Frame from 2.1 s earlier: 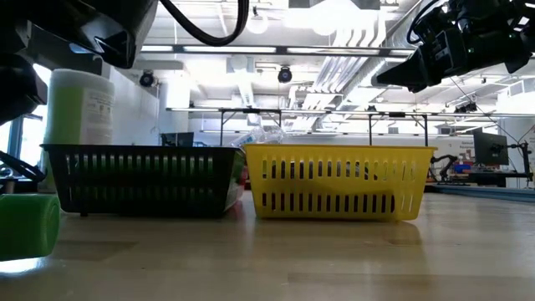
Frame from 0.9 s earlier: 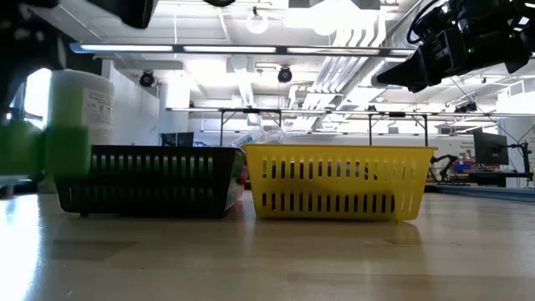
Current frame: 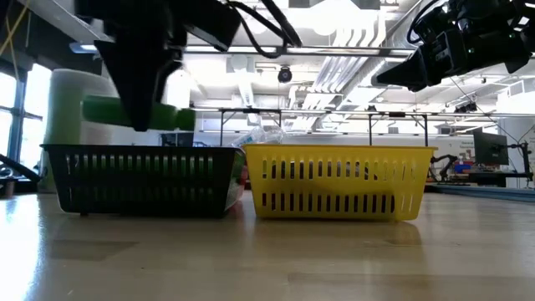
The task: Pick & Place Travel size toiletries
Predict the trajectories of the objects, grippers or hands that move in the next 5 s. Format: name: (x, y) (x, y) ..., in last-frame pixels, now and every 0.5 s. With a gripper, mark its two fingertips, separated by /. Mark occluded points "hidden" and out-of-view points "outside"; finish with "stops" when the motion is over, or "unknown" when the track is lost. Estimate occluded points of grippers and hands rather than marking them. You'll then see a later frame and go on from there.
green travel bottle: (138, 114) (159, 117) (154, 117) (154, 141) (153, 142) (153, 142) (152, 142) (150, 142) stops
robot's left gripper: (147, 124)/(141, 129) (167, 128)/(163, 132) (163, 129)/(157, 132) (163, 128)/(156, 132) (95, 110)/(82, 116) (101, 115)/(86, 119) (151, 97)/(140, 106) (133, 70)/(116, 59) (95, 61)/(52, 22) outside outside
robot's right gripper: (377, 79)/(377, 79) (377, 80)/(377, 80) (377, 80)/(377, 80) (377, 80)/(377, 80) (377, 80)/(377, 80) (377, 80)/(377, 80) (376, 80)/(376, 81) (370, 88)/(370, 89) (368, 93)/(368, 93) stops

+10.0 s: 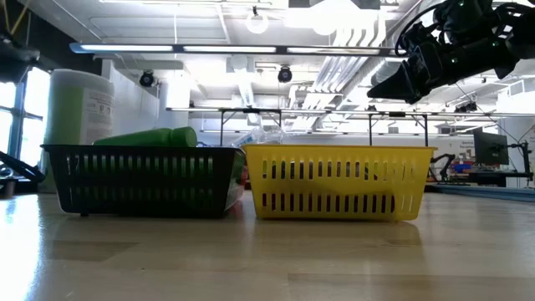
robot's left gripper: outside outside outside outside outside (16, 129)/(8, 141) (5, 133)/outside (36, 157)/(23, 171) (8, 166)/outside outside (34, 155)/(8, 160)

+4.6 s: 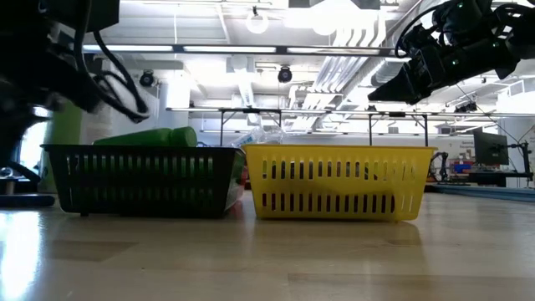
robot's left gripper: outside (28, 152)/outside (19, 145)/outside (35, 141)/(8, 134) (59, 123)/(44, 105) (66, 117)/(56, 95) (41, 141)/(27, 131) (3, 177)/outside outside outside outside

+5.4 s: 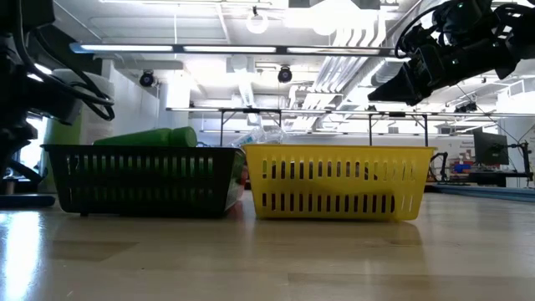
dark blue razor: (23, 201) (23, 201) (15, 200) (11, 199) (11, 199) (11, 200) (23, 187) (82, 126) (141, 64) (195, 31) (241, 41)
robot's left gripper: outside outside outside outside outside outside outside outside (127, 51)/(127, 50) (216, 44)/(217, 43) (262, 50)/(263, 48)
robot's right gripper: (368, 97)/(368, 97) (368, 97)/(368, 97) (368, 97)/(368, 97) (368, 97)/(368, 97) (369, 100)/(369, 100) (369, 100)/(369, 100) (369, 100)/(369, 100) (369, 99)/(369, 99) (369, 95)/(369, 95) (368, 88)/(368, 88) (368, 52)/(368, 53)

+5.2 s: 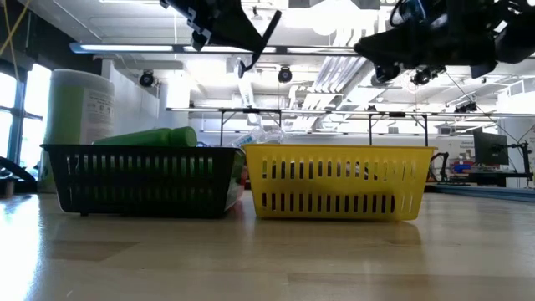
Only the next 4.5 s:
dark blue razor: (260, 45) (260, 45) (260, 45) (260, 44) (260, 44) (265, 53) (291, 85) (323, 123) (324, 138) (313, 139)
robot's left gripper: (262, 50)/(263, 48) (262, 50)/(263, 48) (262, 50)/(263, 48) (262, 50)/(263, 49) (262, 50)/(263, 49) (259, 53)/(264, 48) (248, 30)/(252, 24) (239, 40)/(243, 36) stops
robot's right gripper: (359, 44)/(355, 48) (322, 33)/(315, 46) (273, 28)/(268, 42) (264, 23)/(262, 31) (263, 28)/(262, 30) (263, 31)/(262, 33) (289, 63)/(288, 65) (317, 117)/(317, 119) (314, 130)/(313, 132) (303, 104)/(294, 116)

